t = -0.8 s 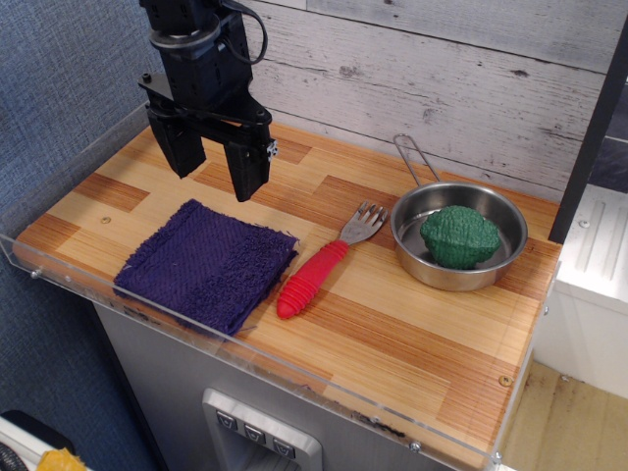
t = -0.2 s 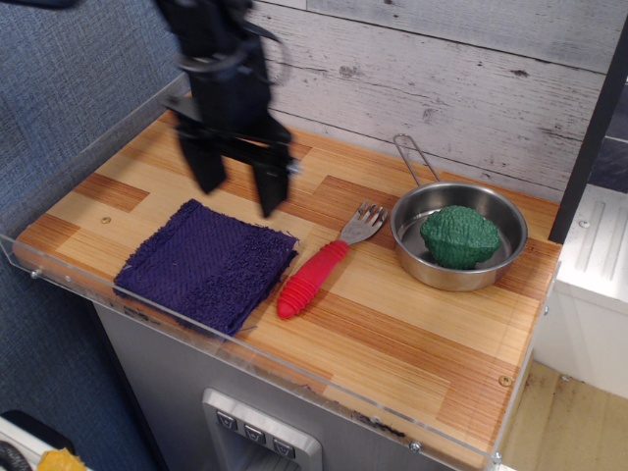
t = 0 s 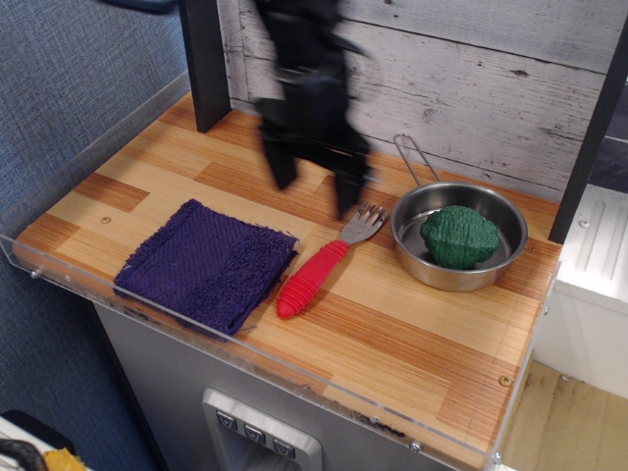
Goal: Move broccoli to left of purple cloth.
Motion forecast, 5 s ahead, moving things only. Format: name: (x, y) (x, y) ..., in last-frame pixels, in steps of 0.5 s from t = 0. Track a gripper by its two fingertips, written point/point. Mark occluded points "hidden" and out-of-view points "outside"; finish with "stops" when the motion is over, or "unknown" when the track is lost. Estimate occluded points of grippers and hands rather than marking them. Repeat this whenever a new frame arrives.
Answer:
green toy broccoli: (460, 236) (491, 235) (508, 230) (504, 223) (503, 226) (491, 229) (468, 222) (324, 219) (179, 217) (93, 200) (85, 188)
small steel pan: (456, 232) (476, 235) (489, 237) (490, 235) (490, 235) (488, 234) stops
black robot gripper: (284, 188)/(342, 218) (364, 191)/(423, 223) (416, 179)/(477, 211) (452, 173)/(514, 210) (481, 200)/(541, 240) (464, 220)/(520, 256) (441, 224)/(495, 253) (299, 224)/(352, 252) (157, 224)/(209, 251) (73, 208)/(126, 233) (64, 196)/(115, 218)

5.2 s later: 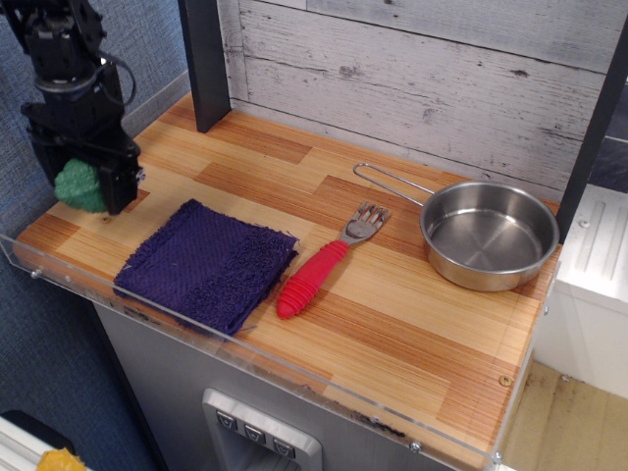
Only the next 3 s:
green toy broccoli: (85, 184) (79, 202) (81, 217) (89, 215) (97, 214) stops
black robot gripper: (65, 192)/(115, 214) (58, 209)/(108, 231) (61, 223)/(110, 243) (56, 193)/(114, 212) (50, 163)/(119, 181) (92, 148)/(162, 168) (166, 143)/(232, 166)

